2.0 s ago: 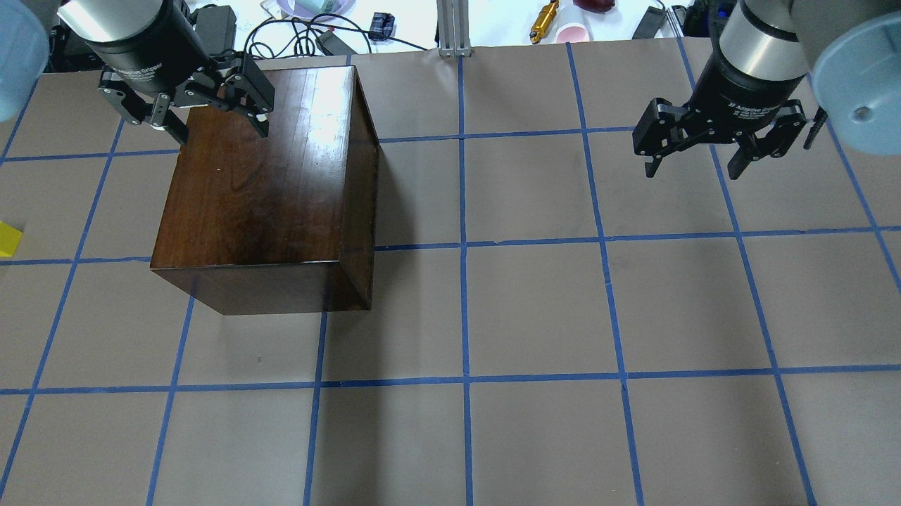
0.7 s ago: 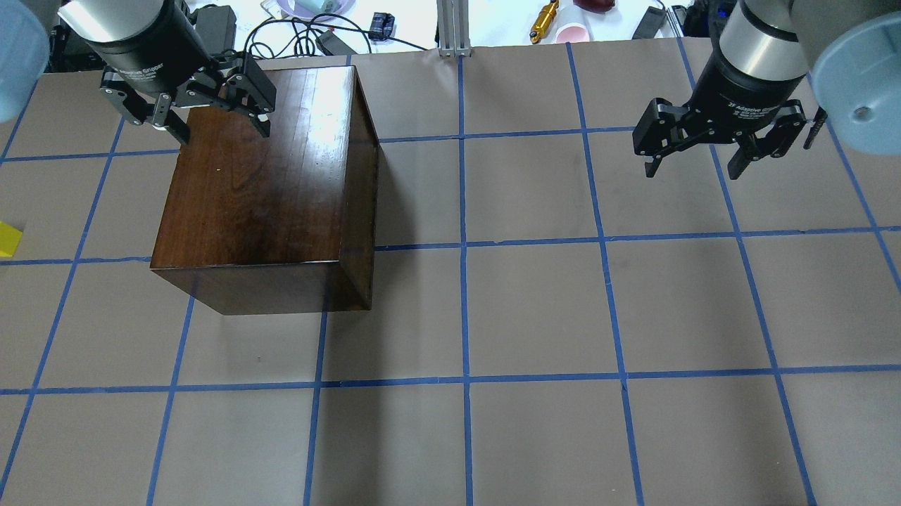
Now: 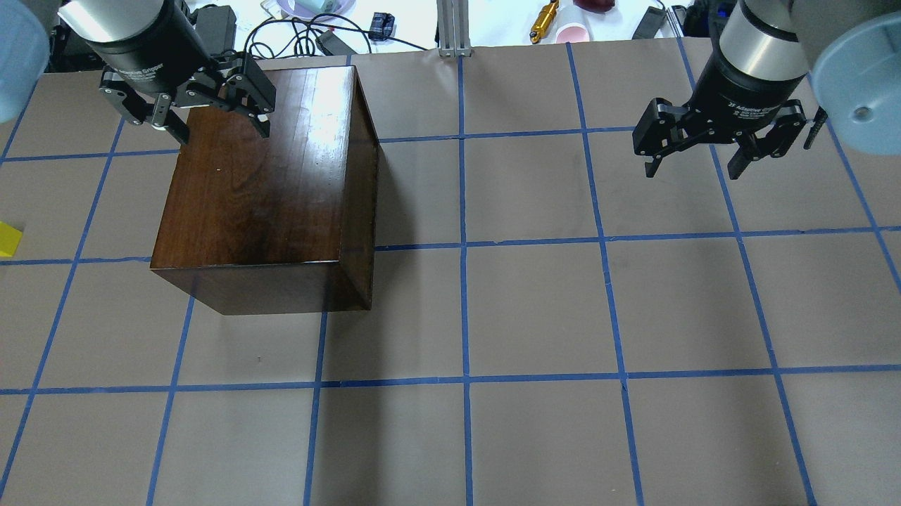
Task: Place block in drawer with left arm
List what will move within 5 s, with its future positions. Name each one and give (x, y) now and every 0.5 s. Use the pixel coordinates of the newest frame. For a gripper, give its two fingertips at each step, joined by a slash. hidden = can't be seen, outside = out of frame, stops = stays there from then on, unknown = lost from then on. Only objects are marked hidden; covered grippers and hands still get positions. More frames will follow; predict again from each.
robot's left gripper: (191, 138)/(266, 132) (176, 137)/(251, 131) (113, 138)/(186, 128) (61, 144)/(124, 140) (66, 153)/(118, 152) (92, 164)/(135, 158) (119, 174)/(156, 168) (134, 187)/(169, 180) (148, 194)/(182, 182) (152, 196)/(185, 183) (157, 203)/(191, 189)

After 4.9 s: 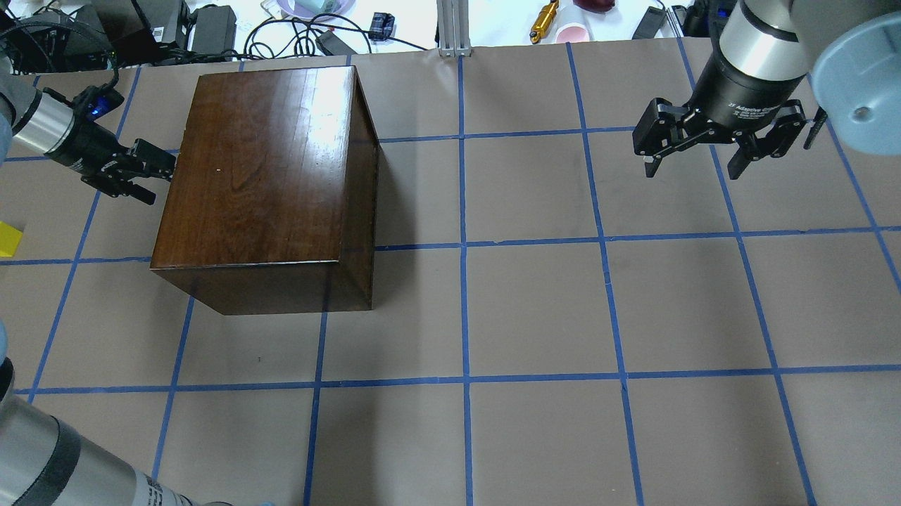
wooden drawer: hidden hidden (234, 190) (224, 190) (213, 190) (198, 191) (185, 192) (177, 193) stops
robot's left gripper: (157, 202)/(190, 188) (159, 204)/(191, 191) (151, 200)/(184, 189) (135, 203)/(168, 192) (124, 205)/(157, 195) (105, 208)/(138, 199) (87, 211)/(122, 203) (79, 213)/(114, 206) (68, 214)/(105, 207) (61, 210)/(99, 204) (33, 197)/(77, 192)

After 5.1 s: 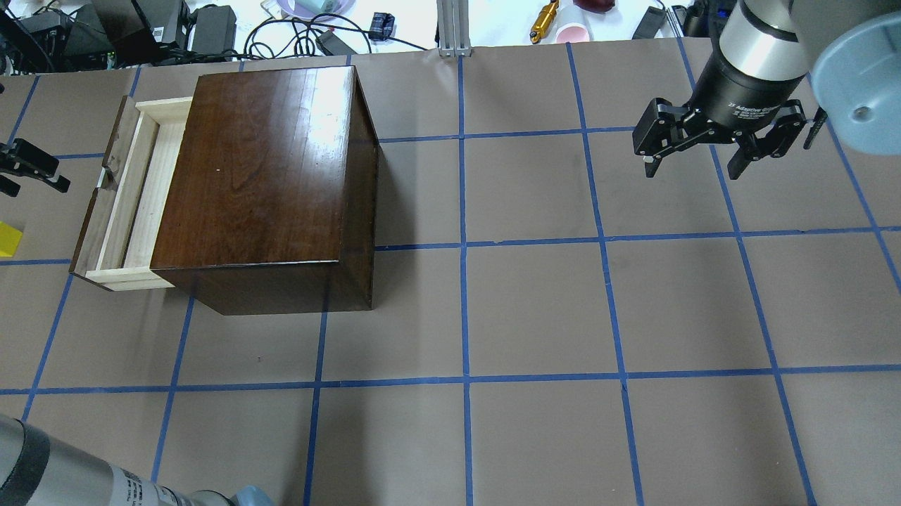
robot's left gripper: (23, 194)/(69, 190) outside/(28, 183) outside outside outside/(2, 222) outside/(15, 231) outside/(14, 236) outside/(9, 238) outside outside outside

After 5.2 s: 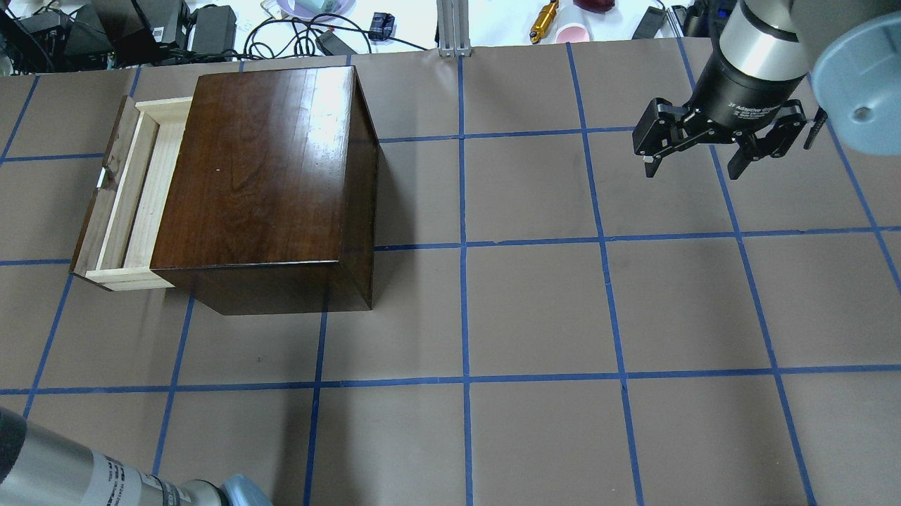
yellow block: hidden (40, 187) (92, 176) (116, 183) (138, 190) (142, 193) stops
robot's left gripper: outside (17, 177)/(49, 174) (78, 172)/(110, 167) (111, 177)/(141, 172) (129, 187)/(157, 182) (136, 194)/(164, 189) (129, 189)/(164, 183) (106, 173)/(155, 164) (83, 158)/(137, 151) (63, 146)/(126, 139) (51, 148)/(120, 141)

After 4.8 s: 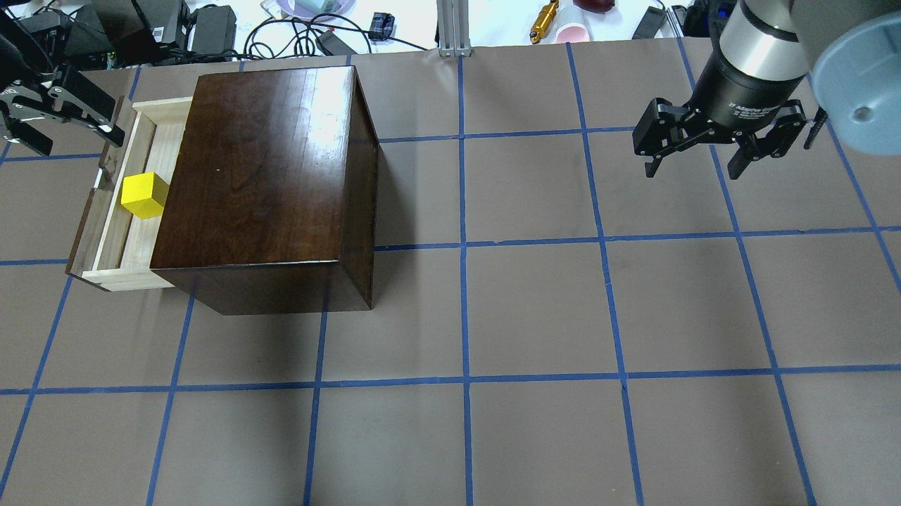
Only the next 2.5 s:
robot's left gripper: (51, 148)/(118, 140) (72, 149)/(142, 139) (141, 153)/(213, 139) (174, 157)/(247, 144) (171, 154)/(244, 144) (171, 150)/(243, 140)

